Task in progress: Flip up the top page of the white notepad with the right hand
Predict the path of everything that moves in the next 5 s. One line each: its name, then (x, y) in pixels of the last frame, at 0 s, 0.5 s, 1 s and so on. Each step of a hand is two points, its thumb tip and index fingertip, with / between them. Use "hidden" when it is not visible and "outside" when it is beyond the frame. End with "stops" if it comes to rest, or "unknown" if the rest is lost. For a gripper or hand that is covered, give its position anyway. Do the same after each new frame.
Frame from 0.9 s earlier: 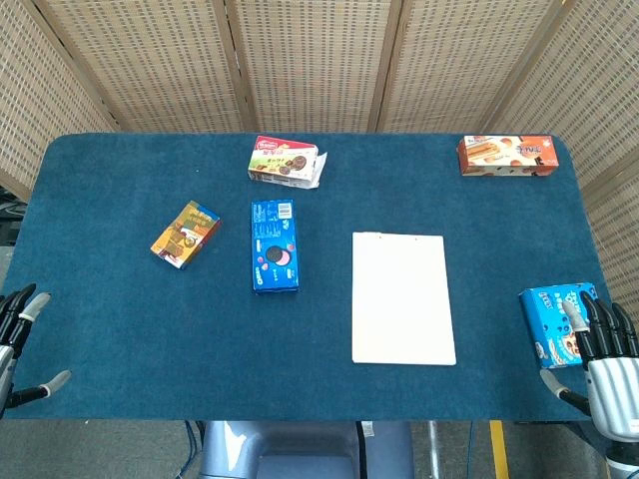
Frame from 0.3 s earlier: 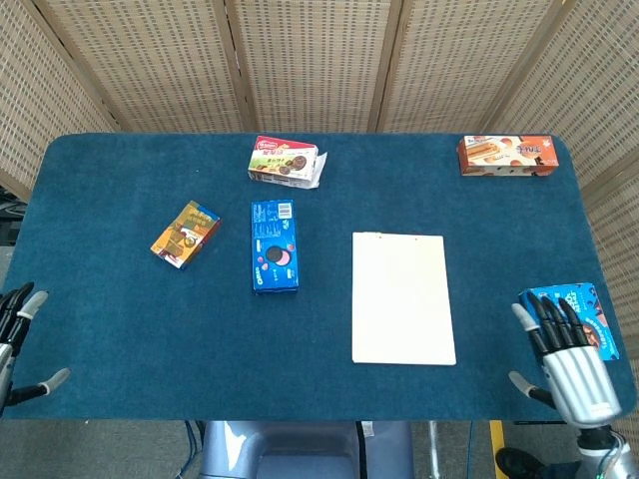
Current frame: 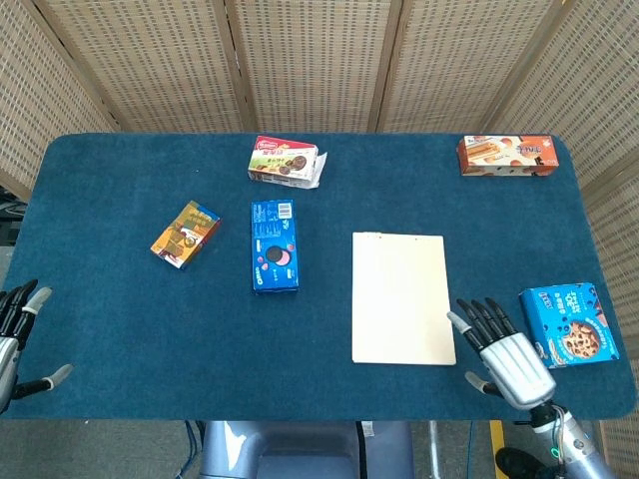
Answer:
white notepad: (401, 298) (401, 298) (401, 298) (401, 298) (401, 298) (400, 291) (396, 280) (390, 269) (388, 260) stops
right robot hand: (467, 374)/(449, 314) (428, 367)/(400, 324) (417, 362)/(391, 327) (413, 358)/(390, 328) (411, 355)/(389, 328) (410, 348)/(390, 320) (409, 334)/(390, 301) (400, 321)/(379, 290) (399, 306)/(380, 275) (399, 299)/(385, 276) (400, 297)/(389, 279)

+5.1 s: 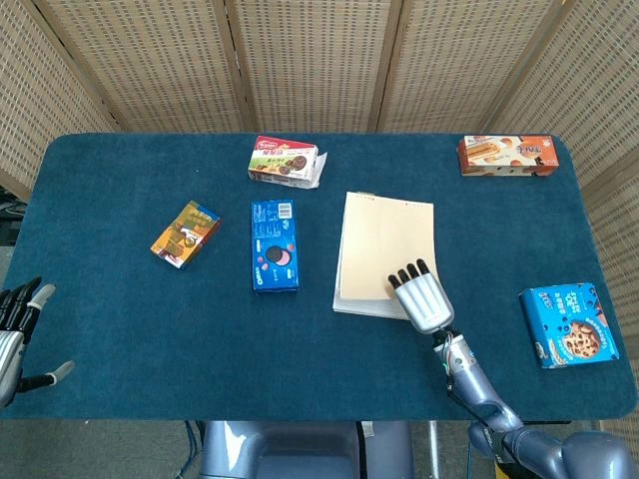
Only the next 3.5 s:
white notepad: (387, 256) (392, 273) (399, 308) (404, 344) (405, 332) (403, 301) (397, 287) (395, 294)
left robot hand: (73, 363)/(54, 286) (75, 364)/(56, 287) (75, 366)/(57, 289) (75, 367)/(57, 290) (76, 362)/(58, 286) (75, 349)/(54, 275) (76, 345)/(56, 271) (78, 352)/(58, 276)
right robot hand: (400, 296)/(390, 279) (408, 308)/(401, 297) (411, 345)/(404, 336) (417, 386)/(410, 378) (414, 298)/(408, 290) (409, 203)/(404, 193) (415, 183)/(407, 153) (484, 212)/(487, 144)

